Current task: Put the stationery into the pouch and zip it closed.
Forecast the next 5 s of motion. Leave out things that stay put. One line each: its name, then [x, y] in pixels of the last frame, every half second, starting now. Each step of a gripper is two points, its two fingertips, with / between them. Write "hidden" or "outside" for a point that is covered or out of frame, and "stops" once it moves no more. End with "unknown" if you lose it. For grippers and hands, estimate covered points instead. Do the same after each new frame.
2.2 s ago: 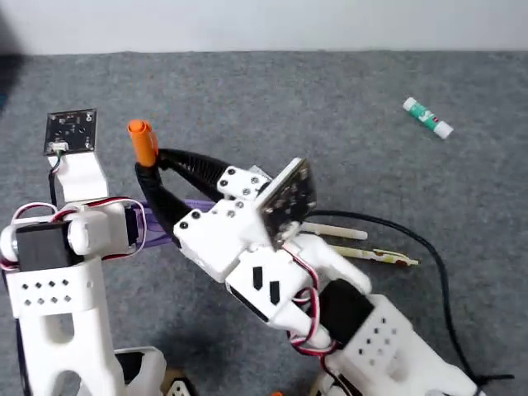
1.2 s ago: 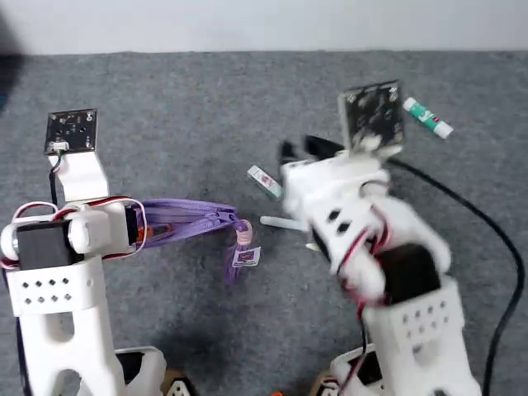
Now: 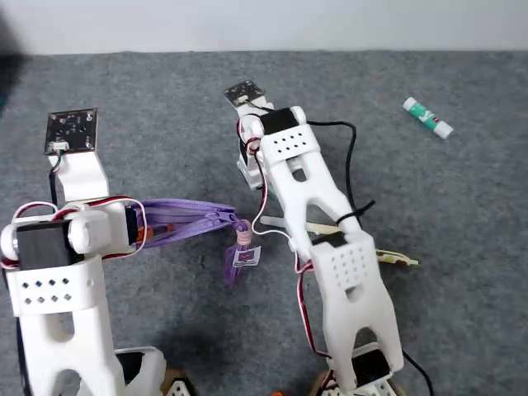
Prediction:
orange marker: [152, 232] [152, 232] [152, 233] [152, 231] [152, 228] [152, 226] hidden hidden hidden [154, 213] hidden
pale green rectangular eraser: hidden hidden hidden hidden hidden [171, 176] [155, 172] [149, 182] [154, 182] [156, 184] hidden
purple mesh zipper pouch: [177, 223] [177, 223] [178, 225] [177, 223] [176, 220] [175, 218] [173, 206] stops
left gripper: [124, 231]/[124, 223] [124, 232]/[124, 224] [124, 234]/[124, 225] [124, 233]/[124, 224] [122, 230]/[122, 221] [121, 227]/[121, 218] [118, 213]/[118, 205] [117, 207]/[117, 199] stops
right gripper: [257, 185]/[279, 173] [258, 183]/[273, 173] [258, 178]/[269, 169] [236, 178]/[250, 167] [201, 185]/[220, 172] [167, 192]/[189, 176] [145, 186]/[168, 170] [138, 193]/[160, 177] [159, 198]/[184, 173] [163, 204]/[177, 189] [173, 204]/[177, 194]

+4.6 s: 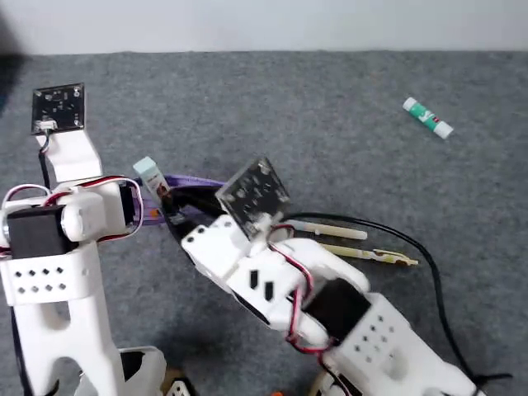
white pen: [314, 228] [314, 228] [314, 228] [314, 228] [314, 228] hidden [315, 226] [288, 205] [242, 169] [196, 134] [164, 148]
yellow pen: [362, 254] [362, 254] hidden [362, 254] [362, 254] [362, 254] [356, 271] hidden hidden hidden hidden
right gripper: [163, 205]/[174, 193] [176, 204]/[178, 195] [272, 213]/[283, 201] [292, 229]/[310, 214] [282, 230]/[299, 214] [280, 228]/[291, 215] [286, 218]/[295, 208] [265, 194]/[277, 184] [223, 164]/[241, 154] [182, 135]/[205, 125] [150, 149]/[170, 138]

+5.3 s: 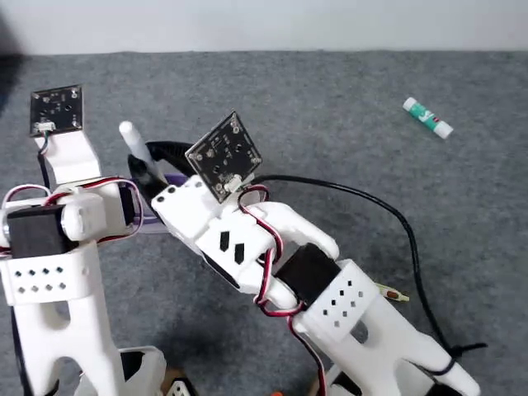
yellow pen: [352, 283] [352, 283] [352, 283] [352, 283] [352, 283] [348, 287] [334, 301] [334, 276] [299, 199] [249, 123] [168, 136]
right gripper: [131, 158]/[148, 147] [221, 167]/[253, 143] [322, 186]/[340, 182] [323, 232]/[342, 224] [310, 255]/[328, 244] [301, 273]/[316, 261] [305, 268]/[314, 260] [308, 238]/[319, 232] [287, 166]/[301, 161] [249, 89]/[265, 83] [161, 94]/[177, 86]

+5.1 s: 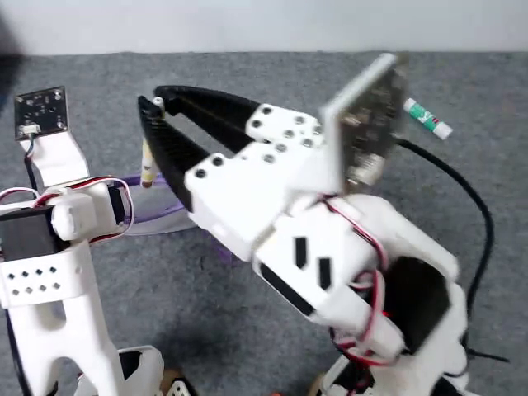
right gripper: [142, 99]/[158, 92] [125, 123]/[139, 116] [229, 87]/[246, 81] [293, 103]/[312, 96] [358, 118]/[379, 111] [410, 131]/[433, 123] [412, 132]/[435, 124] [397, 140]/[420, 134] [404, 124]/[427, 121] [415, 116]/[438, 115] [415, 113]/[439, 112]

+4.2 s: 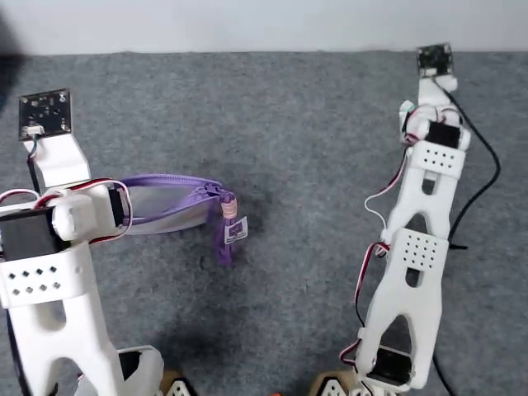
green and white glue stick: [424, 121] [424, 121] [424, 121] [424, 121] [424, 122] [416, 127] [390, 147] [388, 148] [388, 148] hidden hidden
right gripper: [415, 117]/[438, 117] [415, 114]/[438, 114] [416, 112]/[439, 111] [417, 106]/[440, 105] [423, 97]/[445, 96] [420, 121]/[441, 119] [404, 139]/[426, 138] [397, 130]/[420, 129] [381, 144]/[404, 140] [374, 158]/[395, 151] [368, 176]/[386, 169]

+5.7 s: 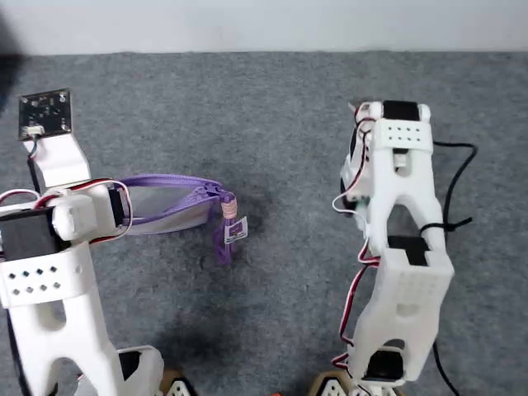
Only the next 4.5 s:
green and white glue stick: [361, 200] [355, 226] [345, 233] [342, 229] [337, 223] [326, 211] [284, 196] [195, 187] [175, 188] [154, 189]
right gripper: [351, 205]/[370, 200] [346, 225]/[364, 221] [333, 224]/[353, 219] [331, 221]/[350, 216] [325, 213]/[344, 208] [312, 201]/[335, 196] [268, 191]/[296, 182] [173, 173]/[212, 160] [154, 178]/[188, 166] [135, 184]/[164, 171]

